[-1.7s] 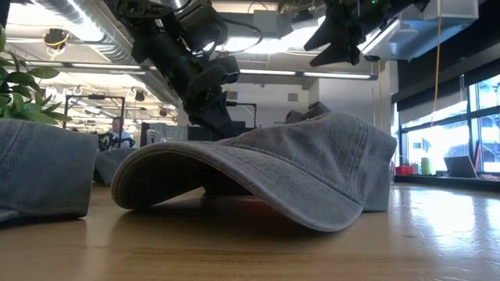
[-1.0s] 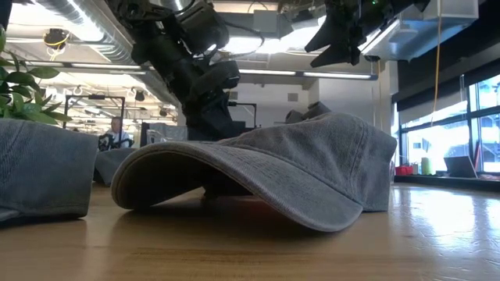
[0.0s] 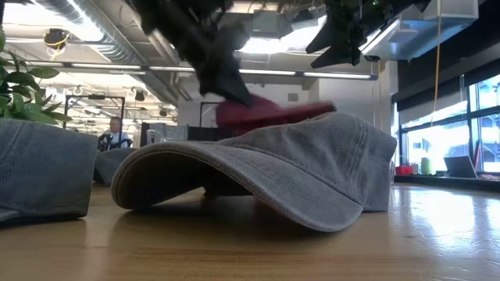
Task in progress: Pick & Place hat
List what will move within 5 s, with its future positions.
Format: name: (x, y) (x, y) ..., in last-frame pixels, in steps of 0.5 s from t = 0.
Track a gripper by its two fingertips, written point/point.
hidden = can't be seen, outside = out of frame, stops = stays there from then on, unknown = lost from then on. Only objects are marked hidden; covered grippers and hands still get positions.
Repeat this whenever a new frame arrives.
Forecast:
red baseball cap: (266, 116) (216, 104) (185, 104) (182, 121) (180, 136) (180, 145) stops
robot's left gripper: (251, 104)/(251, 104) (194, 65)/(194, 65) (169, 91)/(169, 91) (168, 115)/(168, 116) (172, 116)/(172, 117) (164, 121)/(166, 126) (169, 101)/(174, 107) (149, 110)/(151, 108) (112, 158)/(114, 157) (103, 176)/(103, 179) (110, 187)/(110, 187)

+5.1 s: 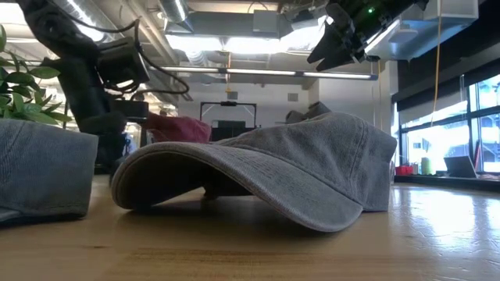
gray baseball cap: (141, 168) (174, 135) (208, 102) (235, 76) (240, 76) (254, 71) (261, 66) (270, 57) (312, 49) (346, 72) (342, 99)
robot's left gripper: (116, 186)/(116, 186) (144, 165)/(144, 165) (209, 77)/(210, 76) (229, 37)/(229, 36) (244, 44)/(245, 43) (254, 28)/(254, 27) (256, 24)/(256, 23) (249, 18)/(251, 12) outside (224, 5)/outside (227, 13)/(230, 7)
robot's right gripper: (308, 62)/(317, 70) (308, 62)/(317, 70) (295, 36)/(303, 49) outside/(284, 12) (262, 24)/(265, 43) (262, 23)/(264, 42) (263, 27)/(263, 31) (265, 24)/(265, 25) (320, 1)/(320, 2) (348, 42)/(348, 42) (342, 76)/(342, 76)

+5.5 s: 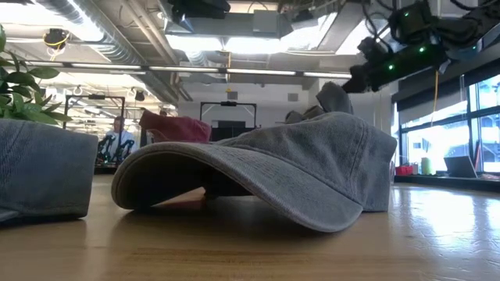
gray baseball cap: (338, 125) (338, 134) (338, 138) stops
gray baseball cap: (262, 168) (262, 168) (262, 168) (262, 168) (262, 168) (262, 168) (262, 168) (262, 168) (266, 168) (270, 168) (276, 135)
robot's left gripper: (226, 16)/(229, 10) (225, 16)/(229, 11) (225, 18)/(228, 12) (208, 35)/(208, 26) (238, 59)/(232, 47) (261, 113)/(254, 104) (280, 137)/(269, 128) (269, 157)/(262, 145) (268, 159)/(264, 152) (267, 154)/(267, 154) (274, 93)/(274, 93)
robot's right gripper: (337, 91)/(338, 91) (333, 112)/(334, 111) (322, 93)/(329, 93) (301, 49)/(307, 53) (296, 33)/(294, 43) (305, 68)/(307, 75) (309, 77)/(313, 85) (310, 75)/(313, 83) (313, 79)/(316, 87) (312, 77)/(317, 88) (309, 59)/(317, 81)

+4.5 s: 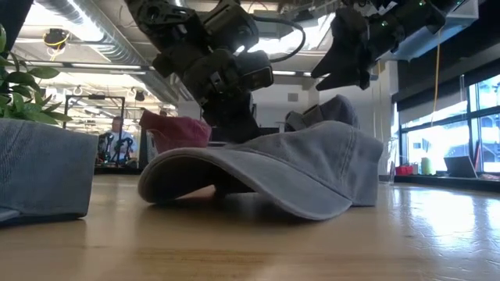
gray baseball cap: (270, 168) (276, 135) (277, 114) (285, 112) (289, 110) (296, 98) (314, 66) (327, 45) (357, 81) (352, 94) (344, 101)
robot's left gripper: (267, 154)/(267, 154) (274, 93)/(274, 93) (284, 60)/(284, 60) (282, 62)/(282, 62) (283, 60)/(283, 60) (279, 58)/(280, 59) (265, 10)/(266, 10) (231, 5)/(231, 4) (228, 38)/(228, 38) (232, 51)/(232, 51) (231, 53)/(231, 53)
robot's right gripper: (312, 77)/(317, 88) (309, 59)/(317, 81) (303, 61)/(310, 80) (306, 54)/(310, 75) (310, 56)/(311, 64) (307, 50)/(307, 51) (318, 21)/(318, 21) (336, 2)/(335, 2) (366, 45)/(365, 45) (345, 68)/(345, 68) (343, 69)/(343, 68)

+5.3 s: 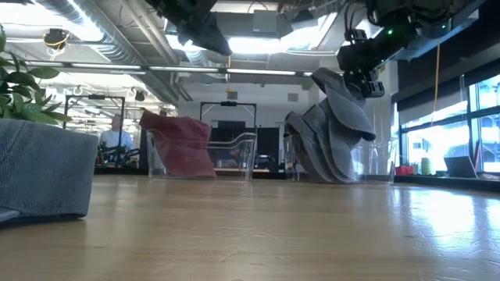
gray baseball cap: (338, 138) (338, 138) (338, 138) (338, 138) (338, 138) (338, 138) (338, 139) (334, 140) (328, 142) stops
gray baseball cap: (345, 104) (347, 107) (347, 108) (346, 110) (347, 111) (345, 111) (343, 112) (338, 114) (332, 115) stops
robot's right gripper: (343, 79)/(343, 79) (345, 88)/(345, 87) (347, 92)/(345, 85) (348, 107)/(344, 97) (347, 106)/(343, 93) (348, 107)/(344, 94) (345, 100)/(350, 89) (346, 115)/(359, 114) (338, 116)/(351, 124) (335, 100)/(348, 108) (343, 84)/(357, 91)

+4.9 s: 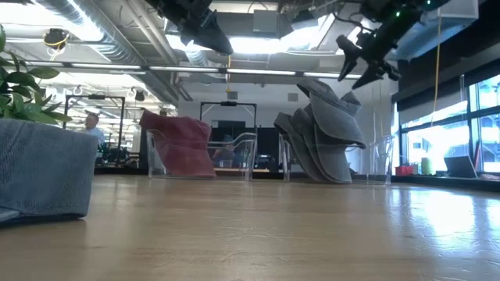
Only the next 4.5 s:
gray baseball cap: (334, 114) (334, 114) (334, 114) (334, 114) (336, 114) (339, 117) (342, 120) (347, 126) (347, 134) (339, 134)
robot's right gripper: (338, 81)/(351, 88) (351, 91)/(368, 101) (342, 100)/(357, 112) (343, 101)/(357, 111) (351, 106)/(352, 106) (356, 108)/(356, 108) (358, 122)/(358, 122) (362, 131)/(362, 131) (358, 139)/(358, 139) (349, 137)/(349, 137)

